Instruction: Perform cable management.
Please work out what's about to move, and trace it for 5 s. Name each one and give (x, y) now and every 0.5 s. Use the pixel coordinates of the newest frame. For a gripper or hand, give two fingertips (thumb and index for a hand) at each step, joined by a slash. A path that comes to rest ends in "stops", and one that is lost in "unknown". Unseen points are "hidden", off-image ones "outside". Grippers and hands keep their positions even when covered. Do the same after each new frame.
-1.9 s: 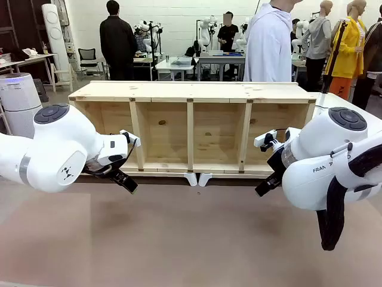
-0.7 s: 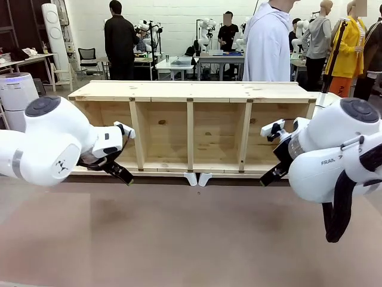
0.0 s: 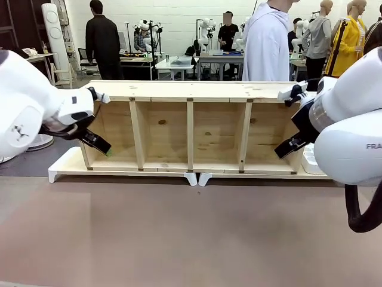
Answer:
black power cable with plug: hidden (329, 120) (329, 120) (329, 120) (329, 120) (328, 120) (321, 104) (239, 62) (182, 70) hidden hidden
left gripper: (107, 156)/(112, 149) (86, 137)/(91, 131) (76, 133)/(81, 127) stops
right gripper: (280, 158)/(275, 151) (291, 145)/(286, 137) (319, 133)/(313, 124) (325, 133)/(319, 127) stops
hand on the left: outside outside outside outside outside (319, 124)/(322, 128) (325, 75)/(327, 79) (202, 37)/(198, 38) (119, 75)/(115, 78) outside outside
hand on the right: outside outside outside outside outside outside (318, 89)/(315, 91) (261, 74)/(259, 77) (212, 71)/(212, 75) outside outside

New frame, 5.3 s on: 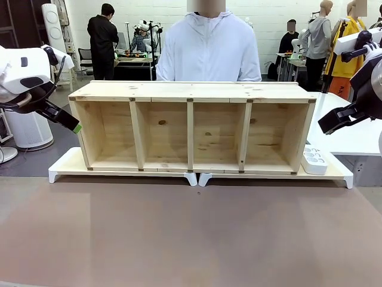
black power cable with plug: hidden hidden hidden hidden hidden (161, 184) (158, 185) (158, 196) (157, 199) (158, 204) (158, 204)

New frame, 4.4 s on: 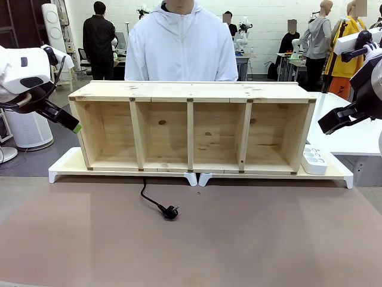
right gripper: (324, 133)/(319, 124) (324, 133)/(319, 124) (322, 134)/(317, 125) (302, 143)/(297, 134) (254, 163)/(250, 154) (210, 183)/(207, 175) (180, 200)/(180, 191) (170, 209)/(174, 199) (165, 213)/(171, 202) (161, 215)/(169, 204) (158, 217)/(167, 205)

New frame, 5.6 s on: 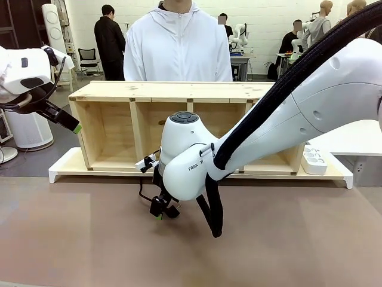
black power cable with plug: (158, 204) (158, 204) (158, 204) (158, 204) (158, 204) (159, 203) (158, 203) (158, 203) (158, 203) (158, 202) (166, 200)
right gripper: (159, 219)/(169, 207) (158, 219)/(169, 206) (157, 219)/(168, 206) (160, 218)/(168, 208) (162, 216)/(166, 210) (163, 215)/(166, 210) (162, 215)/(165, 210) (162, 215)/(165, 210) (162, 215)/(165, 210) (161, 214)/(164, 209) (169, 213)/(172, 208)

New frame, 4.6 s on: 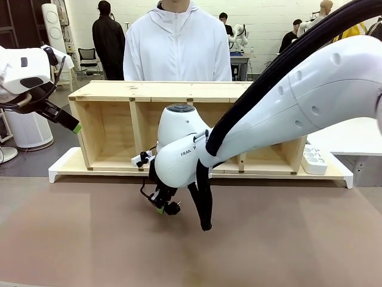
black power cable with plug: (158, 201) (168, 200) (183, 203) (199, 206) (206, 208) (208, 209) (224, 209) (262, 207) (286, 191) (287, 176) (286, 168)
right gripper: (160, 213)/(164, 209) (171, 212)/(174, 207) (189, 217)/(193, 212) (207, 222)/(211, 216) (215, 225)/(219, 219) (216, 227)/(221, 221) (238, 229)/(243, 222) (291, 229)/(296, 222) (332, 210)/(337, 203) (358, 187)/(363, 181) (359, 173)/(364, 168)

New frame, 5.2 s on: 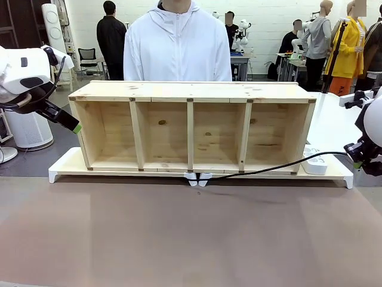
black power cable with plug: (286, 166) (279, 158) (276, 152) (275, 154) (275, 152) (274, 153) (271, 156) (270, 157) stops
right gripper: (357, 168)/(362, 163) (347, 152)/(352, 147) (343, 141)/(348, 136) (342, 143)/(347, 138) (342, 138)/(346, 133) (340, 134)/(344, 130) (332, 132)/(337, 128) (327, 132)/(331, 127) stops

